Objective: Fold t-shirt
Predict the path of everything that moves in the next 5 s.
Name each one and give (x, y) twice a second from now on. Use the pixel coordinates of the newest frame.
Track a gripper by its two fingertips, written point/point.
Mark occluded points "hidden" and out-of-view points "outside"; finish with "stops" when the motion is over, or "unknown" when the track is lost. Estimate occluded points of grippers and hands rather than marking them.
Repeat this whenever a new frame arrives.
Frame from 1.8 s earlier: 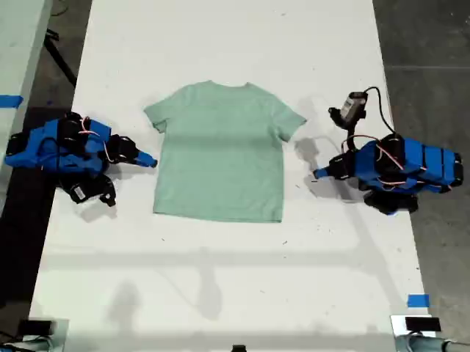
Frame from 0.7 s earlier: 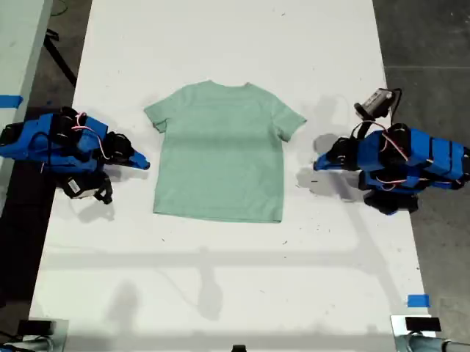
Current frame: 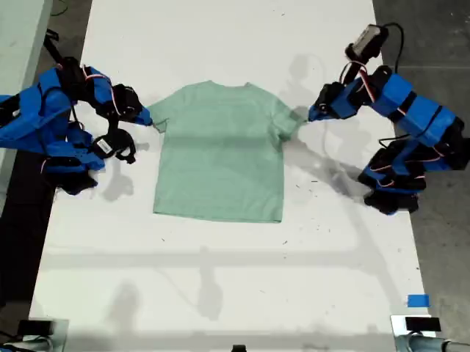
robot's left gripper: (149, 123)/(149, 123) (145, 106)/(153, 105) (145, 106)/(157, 104) (145, 108)/(157, 106) (145, 107)/(157, 105) (145, 107)/(157, 105) (145, 107)/(157, 105) (148, 107)/(160, 105) (154, 107)/(167, 105) (159, 108)/(172, 107) (159, 92)/(160, 91)
robot's right gripper: (312, 117)/(312, 117) (314, 101)/(301, 96) (318, 111)/(301, 105) (314, 128)/(297, 124) (309, 115)/(308, 115) (272, 97)/(271, 97) (244, 120)/(242, 120) (262, 96)/(245, 92) (290, 115)/(278, 111) (301, 125)/(290, 121) (301, 125)/(290, 121)

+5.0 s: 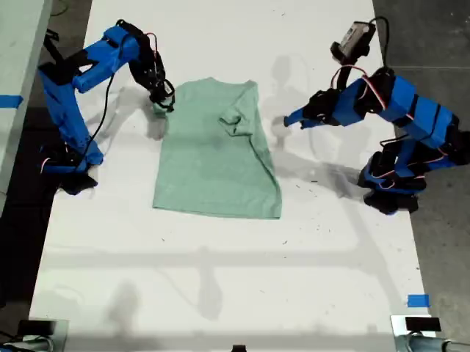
robot's left gripper: (159, 92)/(160, 91) (195, 87)/(195, 87) (221, 95)/(233, 95) (194, 86)/(207, 87) (167, 137)/(180, 142) (164, 143)/(176, 149) (163, 145)/(175, 151) (163, 146)/(175, 151) (163, 147)/(175, 153) (163, 148)/(175, 153) (162, 151)/(175, 157)
robot's right gripper: (301, 125)/(290, 121) (303, 129)/(293, 125) (308, 138)/(298, 133) (303, 144)/(294, 141) (288, 161)/(271, 163) (286, 175)/(267, 179) (276, 183)/(272, 184) (273, 174)/(272, 174) (268, 163)/(267, 163) (237, 179)/(231, 179) (238, 182)/(219, 182)

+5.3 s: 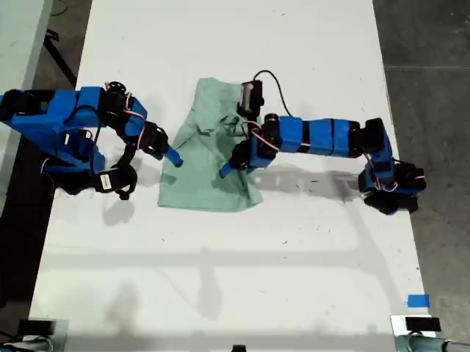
mint green t-shirt: (217, 149) (219, 150) (219, 150) (219, 150) (219, 150) (219, 150) (221, 152) (230, 162) stops
robot's left gripper: (163, 158)/(176, 164) (162, 162)/(175, 167) (160, 164)/(173, 169) (159, 169)/(172, 173) (156, 143)/(169, 145) (159, 145)/(171, 147) (159, 145)/(171, 148) stops
robot's right gripper: (244, 172)/(226, 172) (259, 150)/(242, 151) (269, 145)/(254, 145) (276, 153)/(263, 154) (292, 167)/(273, 166) (275, 190)/(257, 189) (269, 191)/(268, 191) (283, 203)/(282, 203) (255, 192)/(253, 192) (239, 166)/(225, 166) (258, 145)/(246, 145)

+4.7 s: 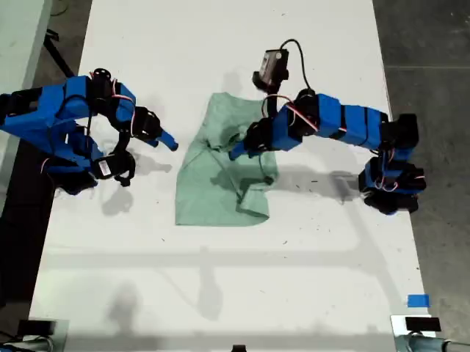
robot's left gripper: (159, 145)/(171, 148) (161, 168)/(174, 172) (169, 196)/(183, 199) (179, 204)/(190, 206) (165, 188)/(166, 188) (187, 189)/(188, 189) (205, 199)/(220, 208) (176, 158)/(194, 166) (153, 155)/(170, 160) (157, 156)/(174, 161) (157, 156)/(173, 161)
robot's right gripper: (248, 154)/(235, 154) (261, 143)/(249, 143) (267, 138)/(256, 137) (272, 136)/(263, 135) (276, 137)/(267, 136) (277, 136)/(269, 135) (280, 138)/(272, 137) (287, 142)/(279, 141) (298, 181)/(281, 179) (286, 218)/(271, 216) (285, 213)/(284, 212)

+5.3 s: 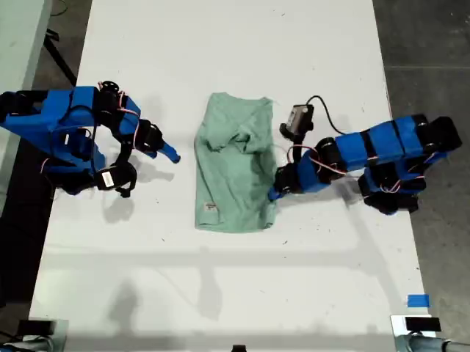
mint green t-shirt: (236, 164) (231, 161) (231, 161) (231, 161) (231, 161) (231, 161) (230, 161) (228, 165) (227, 169) (231, 154) (233, 150)
robot's left gripper: (157, 157)/(173, 161) (157, 157)/(173, 162) (160, 157)/(176, 162) (167, 162)/(181, 167) (184, 198)/(199, 206) (191, 208)/(207, 217) (196, 207)/(197, 208) (187, 218)/(188, 218) (196, 195)/(196, 195) (203, 133)/(203, 133) (200, 97)/(221, 100)
robot's right gripper: (273, 196)/(273, 196) (239, 200)/(237, 201) (245, 161)/(231, 162) (272, 150)/(261, 150) (268, 203)/(250, 208) (264, 211)/(247, 215) (255, 215)/(253, 216) (254, 227)/(253, 227) (245, 195)/(244, 195) (256, 148)/(255, 148) (276, 112)/(251, 108)

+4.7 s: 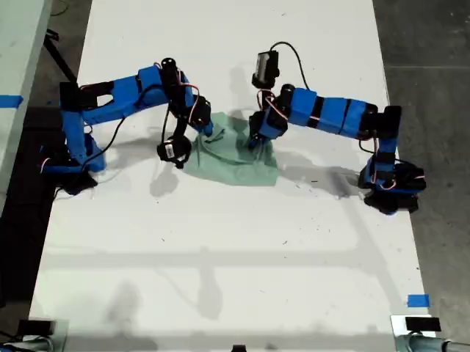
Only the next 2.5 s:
robot's left gripper: (205, 129)/(209, 131) (183, 79)/(203, 78) (153, 117)/(155, 117) (152, 155)/(152, 155) stops
robot's right gripper: (258, 143)/(255, 143) (305, 94)/(284, 87) (326, 151)/(317, 148) (279, 185)/(279, 185) (233, 183)/(232, 183) (244, 137)/(243, 137)

